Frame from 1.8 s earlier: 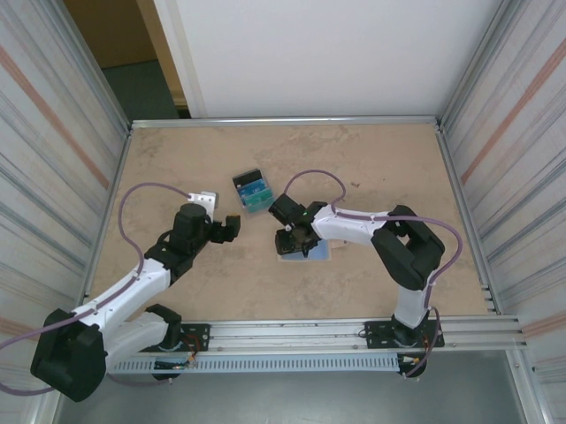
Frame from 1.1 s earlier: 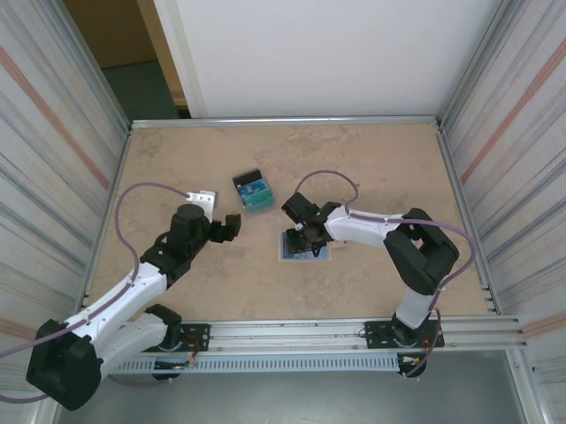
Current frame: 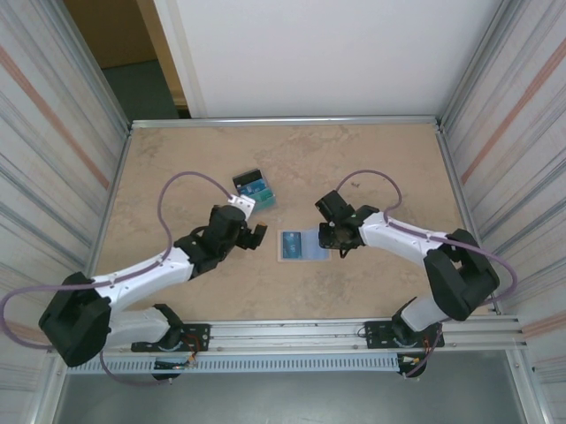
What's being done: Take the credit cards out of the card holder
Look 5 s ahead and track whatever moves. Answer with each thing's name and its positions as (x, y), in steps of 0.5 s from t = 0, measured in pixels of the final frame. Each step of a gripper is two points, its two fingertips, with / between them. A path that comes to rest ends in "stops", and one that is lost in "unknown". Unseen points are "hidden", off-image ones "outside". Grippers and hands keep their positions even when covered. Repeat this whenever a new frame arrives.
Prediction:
robot's left gripper: (230, 211)/(260, 224) (248, 218)/(275, 234) (255, 222)/(281, 238) (256, 226)/(282, 242) (256, 226)/(282, 242) (256, 226)/(281, 242) (256, 225)/(281, 242) (257, 225)/(282, 242) (257, 225)/(282, 242) (261, 218)/(287, 235) (267, 219)/(291, 237)
robot's right gripper: (326, 239)/(333, 239) (314, 230)/(320, 231) (300, 237)/(306, 239) (300, 237)/(303, 239) (300, 241)/(302, 241) (299, 241)/(300, 241) (298, 240)/(299, 241) (303, 239)/(303, 240) (308, 240)/(308, 240) stops

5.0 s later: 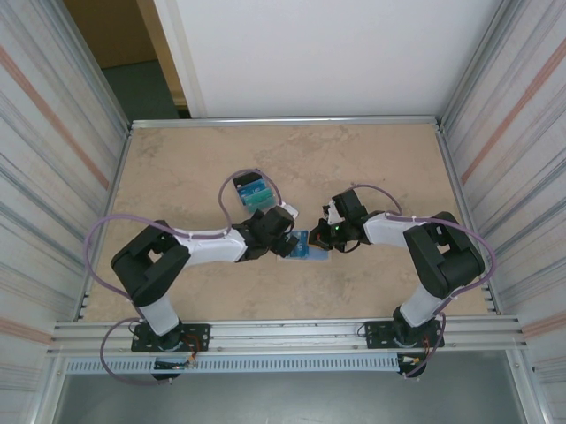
blue credit card: (299, 244) (301, 243) (301, 243) (300, 242) (301, 240) (304, 237) (306, 234) (302, 232) (288, 232) stops
robot's left gripper: (267, 219)/(291, 237) (267, 221)/(290, 239) (266, 221)/(290, 239) (266, 221)/(290, 239) (266, 221)/(290, 239) (265, 222)/(290, 240) (261, 226)/(287, 244) (254, 204)/(279, 221) (268, 213)/(279, 230) (285, 227)/(286, 233) (283, 230)/(283, 230)
robot's right gripper: (309, 241)/(309, 241) (309, 242)/(309, 242) (313, 240)/(313, 240) (308, 237)/(310, 238) (301, 242)/(304, 243) (307, 242)/(308, 242) (315, 238)/(315, 238) (302, 232)/(302, 232) (292, 235)/(292, 235) (292, 238)/(292, 238) (295, 234)/(302, 226)

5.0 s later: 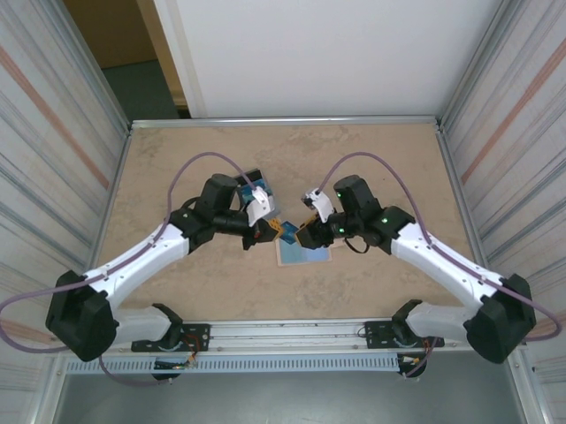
blue credit card: (288, 233) (269, 211) (271, 201) (279, 200) (282, 212) (285, 225) (285, 228) (283, 224) (268, 204) (254, 185) (254, 186)
robot's left gripper: (284, 231)/(284, 231) (262, 213)/(262, 213) (263, 203)/(263, 203) (267, 201)/(267, 201) (260, 198)/(267, 206) (274, 208)/(278, 220) (282, 226)/(283, 232) (278, 223)/(278, 224) (260, 194)/(260, 194) (255, 184)/(255, 184) (256, 184)/(256, 184)
robot's right gripper: (295, 234)/(301, 227) (308, 212)/(322, 206) (288, 207)/(296, 203) (282, 201)/(283, 199) (288, 207)/(288, 207) (292, 227)/(292, 227) (290, 231)/(290, 231) (290, 230)/(295, 220) (293, 215)/(316, 202) (299, 207)/(325, 199) (299, 207)/(325, 200)

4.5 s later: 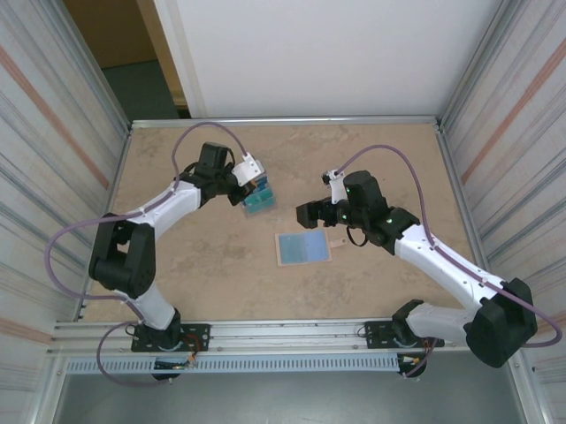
robot's left gripper: (255, 184)/(255, 184) (256, 184)/(256, 184) (254, 188)/(254, 188) (252, 186)/(254, 189) (247, 174)/(252, 184) (245, 181)/(265, 208) (241, 202)/(269, 221) (222, 214)/(253, 225) (214, 218)/(247, 225) stops
robot's right gripper: (299, 207)/(325, 199) (299, 207)/(325, 200) (298, 208)/(325, 201) (297, 208)/(324, 201) (300, 207)/(328, 202) (302, 215)/(332, 213) (292, 241)/(319, 235) (285, 248)/(304, 243) (281, 254)/(297, 248) (281, 254)/(296, 249) (286, 250)/(296, 247)

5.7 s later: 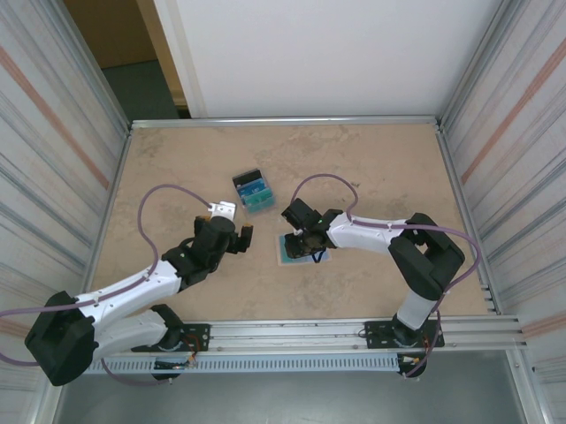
robot's left gripper: (213, 219)/(245, 225) (213, 220)/(245, 226) (220, 217)/(251, 228) (243, 217)/(271, 233) (252, 222)/(278, 240) (259, 229)/(283, 248) (261, 228)/(287, 244) stops
robot's right gripper: (291, 249)/(297, 248) (289, 252)/(290, 251) (298, 241)/(299, 241) (314, 242)/(320, 242) (325, 242)/(331, 242) (313, 237)/(320, 237) (305, 239)/(311, 240) (304, 239)/(309, 241) (306, 242)/(309, 243) stops

